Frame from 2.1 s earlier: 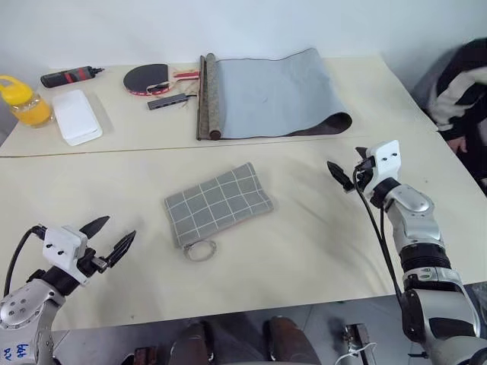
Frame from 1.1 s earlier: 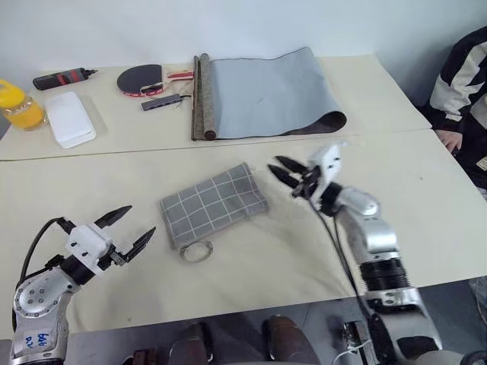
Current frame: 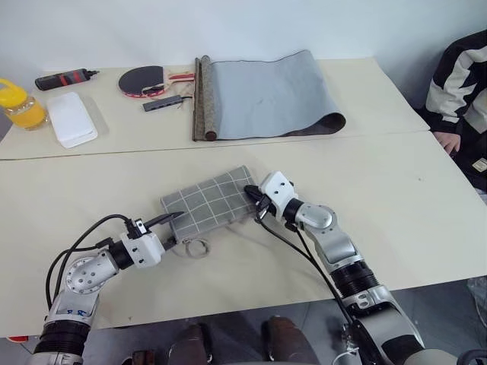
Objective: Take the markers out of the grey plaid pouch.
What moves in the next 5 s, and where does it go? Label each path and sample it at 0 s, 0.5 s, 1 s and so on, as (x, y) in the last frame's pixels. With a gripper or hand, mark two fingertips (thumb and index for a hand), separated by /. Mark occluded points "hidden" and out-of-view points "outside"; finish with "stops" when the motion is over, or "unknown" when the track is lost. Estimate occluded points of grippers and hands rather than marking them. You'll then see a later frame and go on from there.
grey plaid pouch: (213, 205) (224, 195) (238, 183) (245, 177) (234, 180) (229, 182) (236, 182) (242, 183) (244, 184) (245, 185) (250, 186)
left gripper: (184, 212)/(185, 234) (197, 206)/(196, 220) (213, 196)/(211, 208) (220, 191)/(218, 200) (201, 190)/(199, 199) (193, 190)/(190, 199) (202, 192)/(199, 201) (210, 193)/(208, 202) (213, 195)/(211, 203) (217, 196)/(215, 204) (226, 195)/(223, 204)
right gripper: (243, 189)/(246, 186) (238, 200)/(243, 193) (232, 215)/(239, 202) (235, 217)/(245, 206) (272, 201)/(277, 195) (287, 194)/(290, 187) (274, 193)/(276, 189) (262, 197)/(264, 194) (257, 196)/(259, 192) (253, 195)/(254, 190) (245, 195)/(247, 189)
human hand: (458, 140)/(457, 151) (468, 145)/(466, 157) (479, 152)/(477, 163) (484, 155)/(484, 167) (479, 150)/(478, 162) (476, 148)/(474, 159) stops

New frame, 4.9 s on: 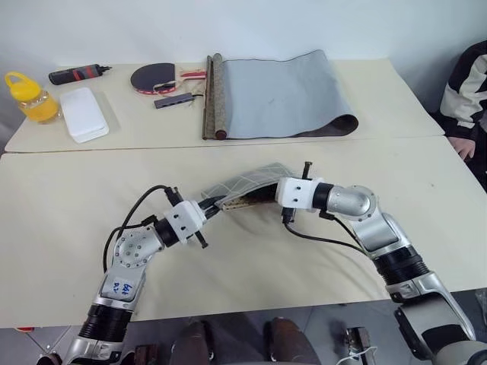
grey plaid pouch: (250, 186) (251, 186) (268, 187) (275, 196) (273, 197) (271, 197) (282, 202) (290, 214) (292, 215) (292, 212) (285, 205)
left gripper: (226, 195)/(223, 205) (227, 192)/(226, 199) (231, 201)/(234, 209) (241, 206)/(245, 214) (242, 208)/(247, 215) (241, 208)/(246, 215) (254, 212)/(257, 216) (262, 219)/(265, 224) (263, 221)/(266, 227) (263, 221)/(266, 228) (255, 217)/(259, 223)
right gripper: (245, 195)/(247, 190) (246, 194)/(248, 186) (254, 196)/(255, 188) (257, 204)/(257, 196) (255, 207)/(255, 199) (255, 208)/(254, 200) (269, 205)/(268, 195) (274, 220)/(272, 210) (275, 222)/(274, 211) (277, 223)/(275, 212) (269, 212)/(268, 203)

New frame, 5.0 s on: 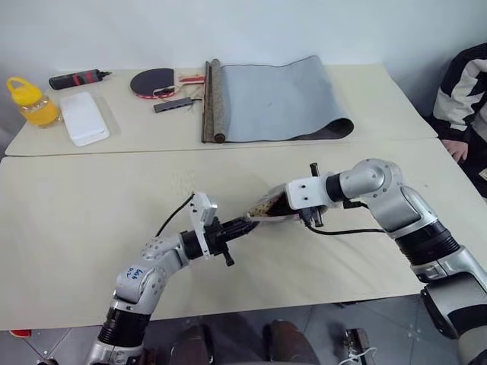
grey plaid pouch: (285, 205) (277, 199) (272, 207) (270, 207) (271, 208) (272, 208) (273, 208) (272, 205) (261, 184) (251, 169) (250, 164)
green highlighter marker: hidden hidden hidden hidden hidden hidden hidden hidden (274, 182) (285, 166) (336, 182)
red and black marker: hidden hidden hidden hidden hidden hidden hidden hidden hidden (250, 170) (240, 163)
left gripper: (255, 217)/(259, 223) (249, 213)/(252, 217) (239, 215)/(242, 219) (240, 213)/(243, 217) (243, 214)/(246, 217) (245, 215)/(247, 219) (246, 216)/(249, 221) (243, 210)/(246, 216) (223, 184)/(227, 191) (210, 169)/(214, 175) (205, 172)/(211, 179)
right gripper: (269, 212)/(268, 203) (263, 208)/(262, 201) (259, 211)/(258, 201) (255, 213)/(253, 203) (254, 216)/(253, 207) (255, 217)/(254, 208) (257, 217)/(255, 209) (261, 212)/(260, 203) (265, 188)/(268, 172) (276, 173)/(279, 156) (329, 189)/(330, 177)
human hand: (466, 148)/(465, 159) (471, 144)/(470, 156) (471, 144)/(470, 156) (470, 145)/(469, 157) (473, 147)/(471, 158) (472, 151)/(470, 162) (471, 154)/(470, 166) (473, 154)/(472, 165) (480, 149)/(479, 161) (476, 146)/(475, 157) (467, 138)/(466, 150)

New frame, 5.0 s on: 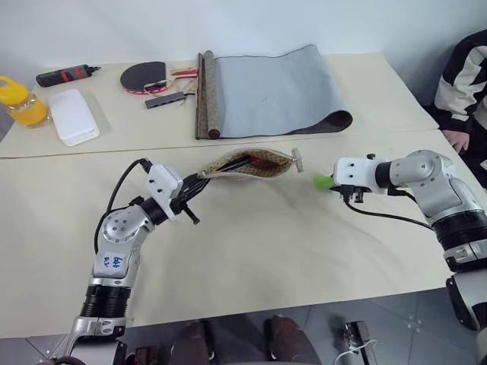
grey plaid pouch: (250, 164) (251, 167) (259, 169) (266, 182) (271, 193) (268, 194) (258, 189) (255, 187) (257, 183) (265, 174) (266, 171)
red and black marker: (240, 163) (242, 166) (253, 170) hidden hidden hidden hidden hidden hidden hidden hidden
left gripper: (205, 172)/(211, 179) (208, 174)/(213, 181) (223, 178)/(228, 184) (234, 188)/(238, 193) (242, 199)/(245, 203) (240, 201)/(243, 205) (228, 196)/(231, 201) (228, 191)/(231, 196) (229, 190)/(233, 195) (231, 178)/(235, 184) (231, 175)/(236, 181)
right gripper: (329, 189)/(330, 177) (312, 195)/(314, 173) (272, 165)/(274, 160) (258, 186)/(259, 179) (258, 197)/(257, 189) (254, 198)/(252, 189) (243, 198)/(241, 188) (238, 195)/(237, 186) (240, 195)/(240, 187) (248, 183)/(249, 174) (249, 178)/(250, 169)
human hand: (467, 138)/(466, 150) (464, 135)/(463, 147) (466, 138)/(464, 149) (463, 137)/(461, 148) (461, 137)/(459, 148) (459, 137)/(458, 149) (457, 136)/(456, 148) (453, 136)/(452, 148) (454, 138)/(453, 149) (461, 137)/(459, 148) (462, 137)/(460, 148)

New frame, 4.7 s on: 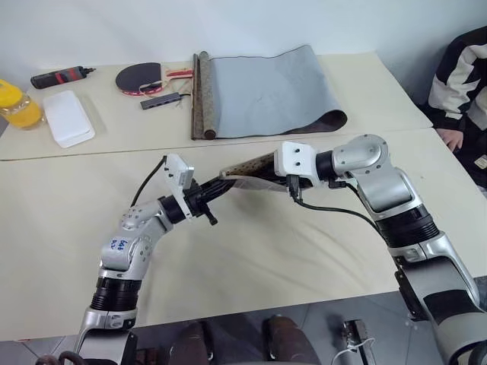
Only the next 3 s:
grey plaid pouch: (267, 172) (266, 171) (264, 170) (254, 163) (229, 148) (182, 152) (167, 165)
red and black marker: hidden hidden hidden (267, 180) (272, 187) (296, 200) (307, 202)
left gripper: (231, 175)/(236, 181) (231, 175)/(235, 181) (230, 175)/(235, 181) (218, 169)/(223, 175) (188, 154)/(194, 161) (157, 164)/(161, 175) (151, 183)/(154, 195)
right gripper: (250, 179)/(250, 170) (248, 178)/(249, 168) (246, 176)/(249, 166) (247, 179)/(251, 167) (254, 187)/(257, 174) (280, 201)/(281, 190) (291, 202)/(293, 192)

